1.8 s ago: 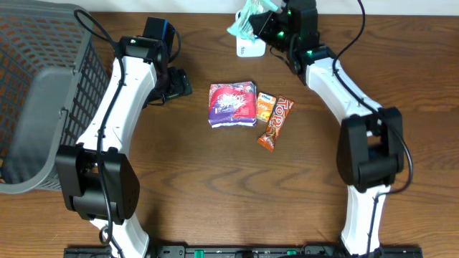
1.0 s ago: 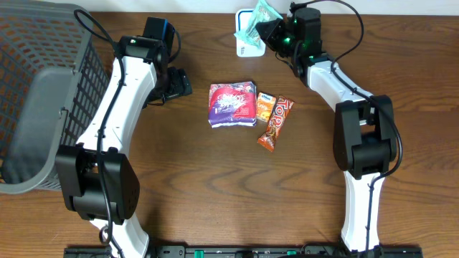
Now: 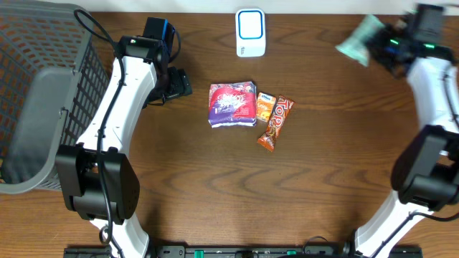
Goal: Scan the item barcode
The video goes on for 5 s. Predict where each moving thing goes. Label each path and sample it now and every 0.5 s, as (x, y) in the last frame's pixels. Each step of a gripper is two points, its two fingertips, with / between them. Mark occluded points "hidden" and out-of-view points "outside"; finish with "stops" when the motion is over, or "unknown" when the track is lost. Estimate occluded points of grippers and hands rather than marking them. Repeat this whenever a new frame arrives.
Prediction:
mint green packet: (361, 40) (426, 98) (437, 104) stops
red-brown Top candy bar: (276, 123) (276, 123) (276, 123) (276, 123) (276, 123) (276, 123) (281, 127) (289, 133) (289, 133) (287, 133) (282, 135)
right gripper: (365, 42)/(367, 47) (424, 83)/(432, 98) (412, 69)/(437, 105) (357, 85)/(384, 112) (302, 101)/(331, 120) (283, 114)/(298, 125) (285, 121)/(295, 130) (293, 118)/(313, 132) (288, 121)/(307, 131) (286, 122)/(295, 130) (279, 126)/(288, 133)

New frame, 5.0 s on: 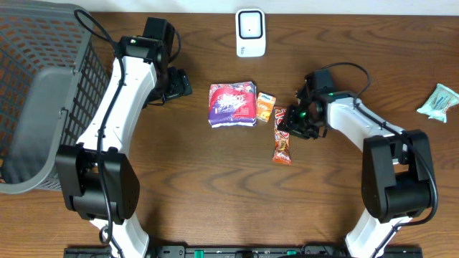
red-brown Top candy bar: (282, 135) (278, 135) (286, 50) (260, 24) (250, 16) (320, 31) (407, 91) (412, 95) (416, 99) stops
right gripper: (279, 126)/(288, 133) (280, 128)/(285, 133) (288, 46)/(290, 52) (263, 21)/(263, 29) (255, 12)/(257, 18) (324, 19)/(327, 24) (415, 60)/(423, 72) (358, 74)/(374, 86) (301, 88)/(325, 99) (267, 100)/(288, 109) (263, 107)/(283, 117)

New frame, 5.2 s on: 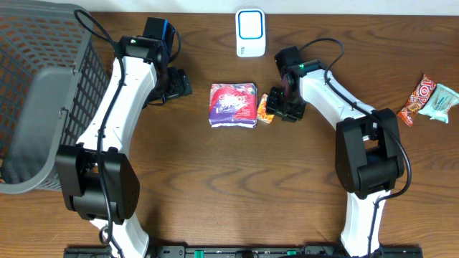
small orange packet: (266, 108) (268, 110) (275, 114) (282, 118) (281, 118) (281, 119) (282, 120) (284, 120) (293, 125) stops
right gripper: (266, 109)/(288, 120) (266, 111)/(296, 125) (271, 114)/(309, 129) (273, 118)/(311, 130) (259, 120)/(291, 126) (260, 122)/(286, 125) (269, 122)/(288, 125) (283, 121)/(290, 125) (301, 127)/(311, 136) (306, 120)/(330, 136) (299, 121)/(316, 135)

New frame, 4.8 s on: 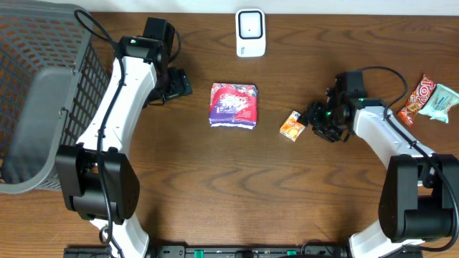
small orange packet: (293, 125) (292, 126) (291, 126) (273, 118) (268, 123) (269, 109) (273, 66) hidden hidden hidden hidden
right gripper: (301, 120)/(322, 137) (297, 124)/(308, 133) (295, 127)/(301, 132) (276, 117)/(279, 121) (271, 121)/(273, 124) (272, 107)/(274, 111) (275, 62)/(279, 66) (268, 37)/(273, 40) (256, 19)/(261, 21) (253, 18)/(258, 19) (275, 25)/(280, 27)

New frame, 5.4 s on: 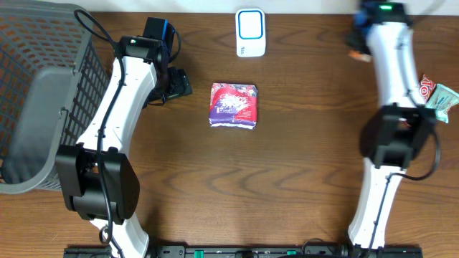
small orange packet: (361, 50) (403, 80) (411, 86) stops
purple and red pouch: (233, 105) (233, 105) (233, 105) (233, 105) (233, 105) (238, 105) (269, 103) (306, 101) (301, 92) (321, 97) (303, 92)
right gripper: (356, 43)/(361, 48) (389, 65)/(410, 78) (380, 53)/(413, 75) (314, 57)/(346, 73) (253, 95)/(278, 103) (246, 108)/(257, 113) (267, 108)/(275, 111) (293, 107)/(300, 108) (284, 109)/(291, 108) (268, 92)/(296, 91) (266, 89)/(286, 90)

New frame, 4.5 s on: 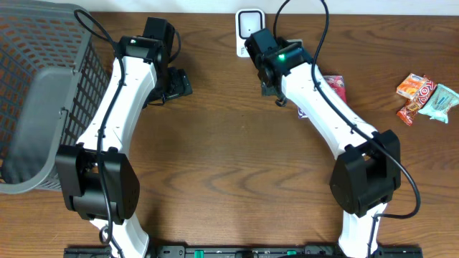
purple and red pouch: (321, 97) (303, 92) (284, 88) (268, 85) (273, 96) (278, 105) (282, 105) (285, 105) (293, 101) (309, 97) (298, 103)
right gripper: (268, 92)/(296, 91) (266, 89)/(286, 90) (265, 86)/(277, 88) (262, 84)/(268, 89) (279, 92)/(287, 105) (293, 95)/(305, 113) (300, 80)/(322, 96) (297, 78)/(317, 89) (297, 86)/(304, 92) (307, 88)/(313, 92) (284, 100)/(290, 102)

